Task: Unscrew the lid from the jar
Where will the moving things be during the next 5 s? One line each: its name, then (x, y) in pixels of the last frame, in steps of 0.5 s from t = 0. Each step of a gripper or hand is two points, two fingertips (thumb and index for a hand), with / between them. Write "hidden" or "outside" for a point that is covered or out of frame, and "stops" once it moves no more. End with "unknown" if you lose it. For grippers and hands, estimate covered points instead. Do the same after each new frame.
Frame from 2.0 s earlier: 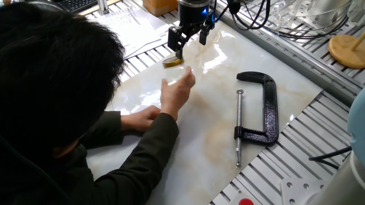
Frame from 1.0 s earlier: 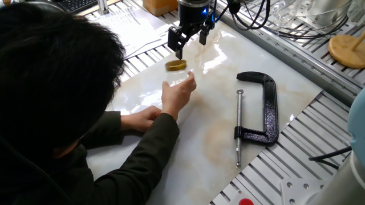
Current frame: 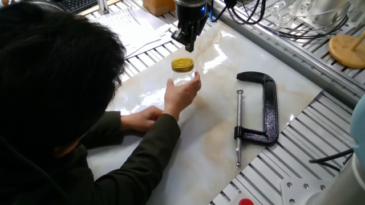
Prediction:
gold metal lid: (182, 64) (210, 73) (171, 60) (178, 59) (167, 57) (176, 58) (194, 62) (199, 64) (201, 65) (186, 61) (188, 61)
clear glass jar: (183, 79) (201, 83) (174, 76) (178, 75) (169, 73) (176, 74) (190, 77) (194, 79) (197, 80) (185, 76) (188, 76)
hand on the left: (161, 122)/(168, 116) (162, 123)/(169, 114) (160, 121)/(165, 114) (160, 121)/(165, 114) (161, 120)/(171, 119) (161, 120)/(175, 120) (161, 119)/(173, 117) (165, 116)/(173, 112) (167, 113)/(172, 108) stops
hand on the right: (170, 79)/(197, 72) (188, 75)/(215, 85) (161, 77)/(186, 65) (164, 74)/(191, 68) (156, 73)/(182, 64) (162, 73)/(189, 67) (175, 73)/(204, 73) (180, 74)/(209, 76) (182, 75)/(211, 76) (171, 75)/(200, 69) (174, 74)/(202, 69)
gripper: (190, 50)/(190, 50) (190, 50)/(190, 49) (189, 57)/(199, 40) (187, 59)/(196, 40) (186, 61)/(194, 43) (184, 61)/(193, 43) (180, 63)/(189, 44) (179, 63)/(188, 45) (182, 64)/(190, 45) (189, 67)/(196, 49) (188, 69)/(195, 51)

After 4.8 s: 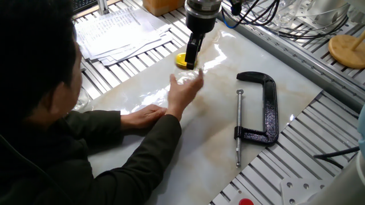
gold metal lid: (186, 61) (191, 60) (192, 60) (192, 60) (192, 60) (193, 61) (195, 62) stops
clear glass jar: (186, 77) (190, 76) (191, 76) (191, 76) (191, 76) (192, 76) stops
hand on the right: (172, 75)/(201, 69) (176, 72)/(205, 69) (176, 72)/(206, 69) (177, 72)/(206, 69) (177, 71)/(206, 68) (178, 72)/(207, 69) stops
gripper: (189, 68)/(197, 50) (187, 70)/(194, 52) (187, 71)/(194, 53) (188, 70)/(195, 54) (189, 70)/(196, 54) (190, 69)/(196, 56) (197, 63)/(198, 63) stops

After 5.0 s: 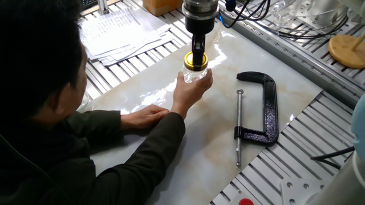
hand on the left: (168, 112)/(172, 113) (168, 112)/(172, 113) (167, 112)/(171, 112) (167, 112)/(171, 112) (167, 112)/(171, 112) (166, 111)/(170, 111) (165, 111)/(170, 111) (165, 110)/(169, 110) (164, 108)/(164, 108) stops
gripper: (198, 63)/(198, 63) (199, 63)/(199, 63) (198, 62)/(198, 62) (198, 62)/(197, 61) (198, 61)/(198, 61) (197, 61)/(197, 60) (196, 62)/(196, 61) (197, 63)/(194, 60) (196, 64)/(188, 56) (197, 64)/(184, 54) (198, 64)/(183, 52)

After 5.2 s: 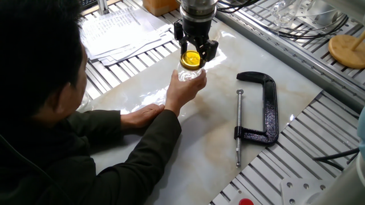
gold metal lid: (192, 60) (188, 58) (189, 58) (190, 58) (192, 59) (198, 60) (204, 61) (204, 60) (202, 60) (201, 60) (203, 63)
clear glass jar: (189, 75) (189, 74) (189, 74) (189, 74) (191, 74) (197, 76) (202, 77) (201, 77) (200, 76) (200, 76) (202, 78)
hand on the left: (164, 107)/(161, 107) (164, 107)/(162, 107) (164, 107)/(162, 107) (165, 108)/(163, 108) (168, 111)/(169, 111) (169, 113)/(173, 114) stops
hand on the right: (175, 71)/(204, 70) (175, 72)/(203, 68) (175, 72)/(203, 68) (175, 71)/(204, 67) (176, 72)/(206, 68) (182, 73)/(212, 70) (187, 74)/(217, 71) (187, 74)/(216, 70) (186, 73)/(215, 69) (185, 73)/(214, 69) (188, 76)/(218, 72)
gripper: (198, 64)/(182, 52) (200, 64)/(182, 50) (201, 64)/(182, 50) (200, 66)/(182, 50) (200, 68)/(185, 50) (195, 71)/(190, 52) (190, 71)/(191, 53) (190, 70)/(193, 52) (194, 71)/(198, 53) (200, 72)/(203, 54) (202, 72)/(205, 59)

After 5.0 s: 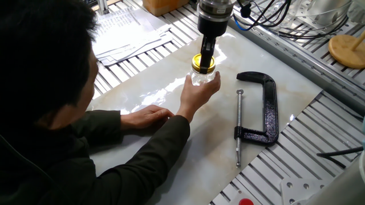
gold metal lid: (203, 63) (203, 62) (202, 61) (199, 60) (196, 59) (195, 58) (194, 56) (193, 54) (187, 52) (172, 55) (165, 65)
clear glass jar: (202, 78) (201, 77) (200, 76) (198, 76) (196, 75) (196, 74) (195, 73) (194, 73) (202, 83) (204, 90) (206, 92)
hand on the right: (188, 76)/(218, 72) (187, 75)/(216, 70) (186, 74)/(215, 69) (184, 74)/(213, 68) (182, 74)/(211, 68) (181, 73)/(211, 68) (180, 71)/(210, 70) (180, 70)/(209, 71) (189, 84)/(217, 83) (190, 92)/(217, 92) (192, 94)/(222, 94)
gripper: (202, 72)/(205, 59) (204, 68)/(205, 66) (204, 63)/(204, 63) (201, 63)/(201, 63) (198, 63)/(198, 62) (196, 63)/(196, 62) (196, 59)/(196, 59) (194, 57)/(194, 57) (189, 56)/(189, 56) (176, 56)/(176, 56) (164, 71)/(168, 62)

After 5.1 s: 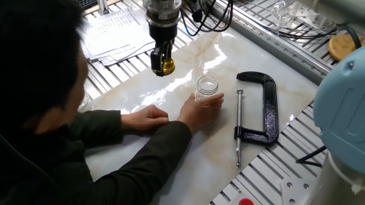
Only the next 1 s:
gold metal lid: (163, 67) (160, 73) (160, 91)
hand on the left: (168, 121)/(168, 116) (165, 131)/(165, 124) (136, 148)/(138, 137)
hand on the right: (192, 94)/(223, 95) (182, 121)/(201, 124) (163, 155)/(171, 155)

